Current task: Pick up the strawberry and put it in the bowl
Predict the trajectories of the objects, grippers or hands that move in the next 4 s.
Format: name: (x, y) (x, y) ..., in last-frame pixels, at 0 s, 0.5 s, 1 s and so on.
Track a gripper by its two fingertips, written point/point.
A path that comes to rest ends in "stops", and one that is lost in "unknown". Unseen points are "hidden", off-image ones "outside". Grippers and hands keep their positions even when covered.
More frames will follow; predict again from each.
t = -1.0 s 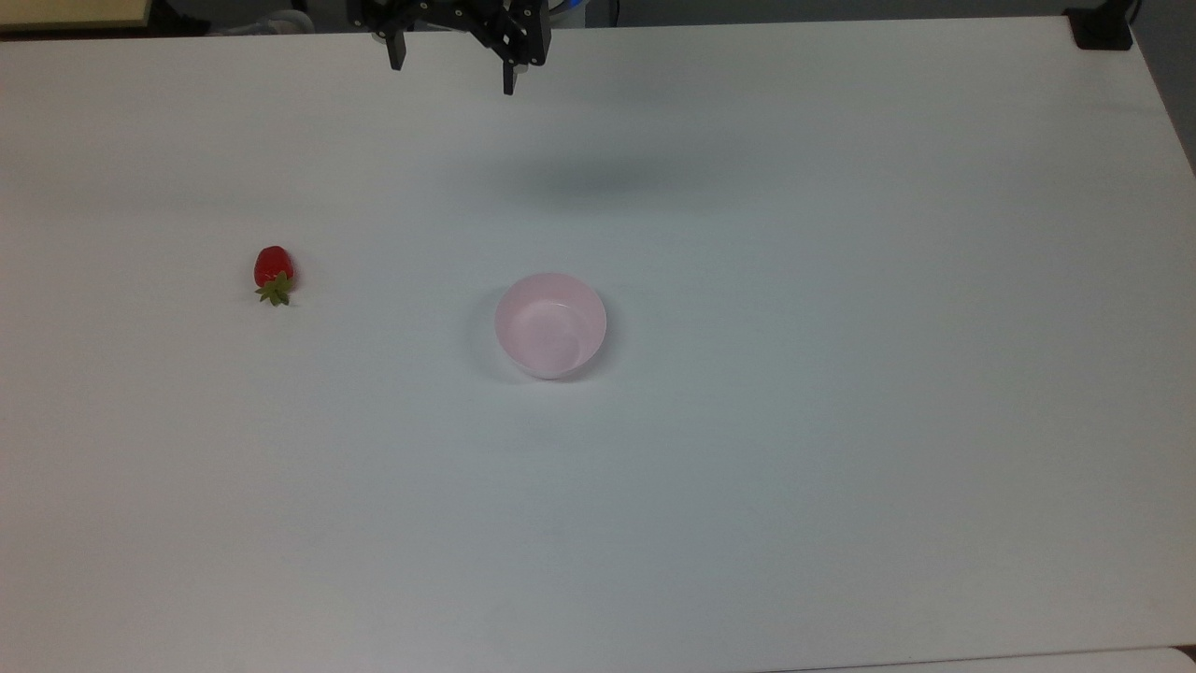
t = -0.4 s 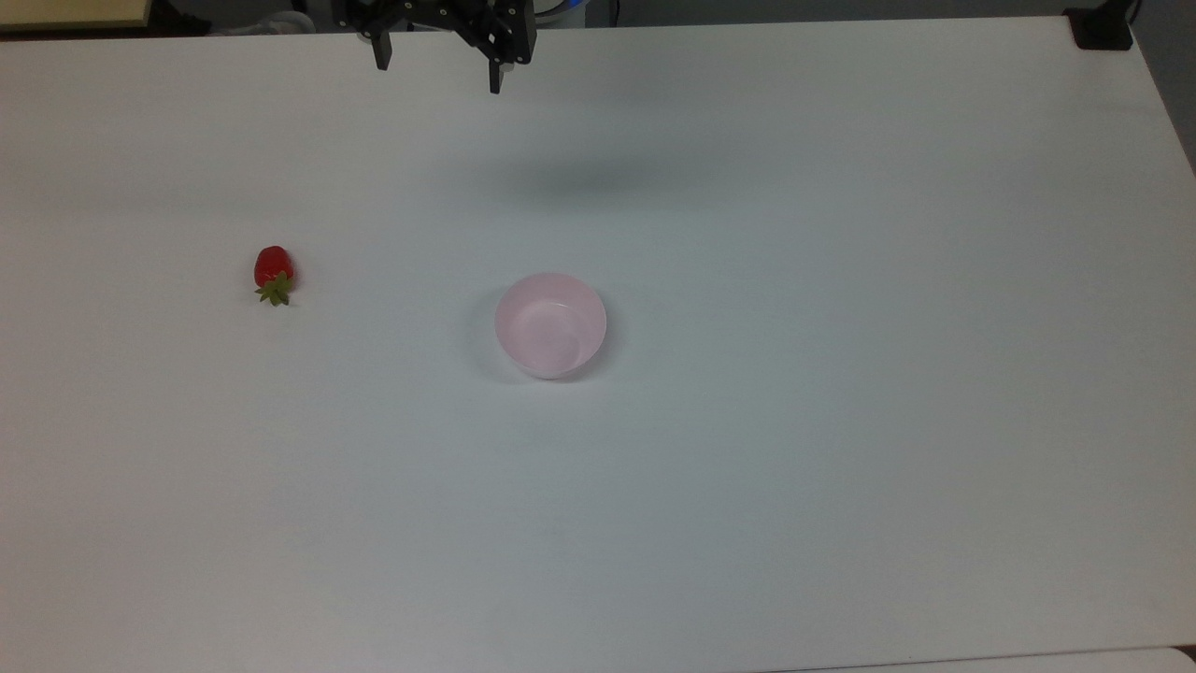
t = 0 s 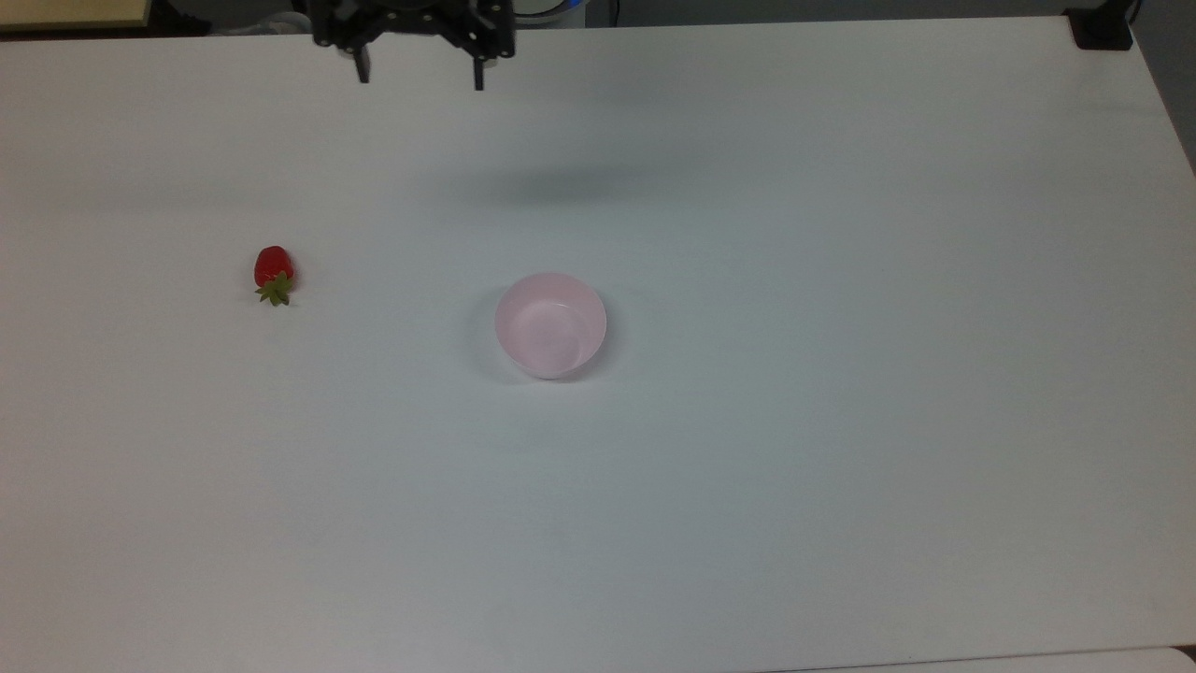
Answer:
red strawberry: (275, 275) (275, 275) (275, 275) (275, 275) (275, 276) (282, 285) (406, 290) (532, 303) (566, 316)
black robot gripper: (364, 82)/(478, 90) (266, 134)/(374, 123) (215, 217)/(312, 208) (226, 264)/(310, 256) (246, 277)/(303, 272) (261, 286)/(307, 284) (384, 292)/(432, 292) (473, 288)/(544, 291) (471, 282)/(566, 288)

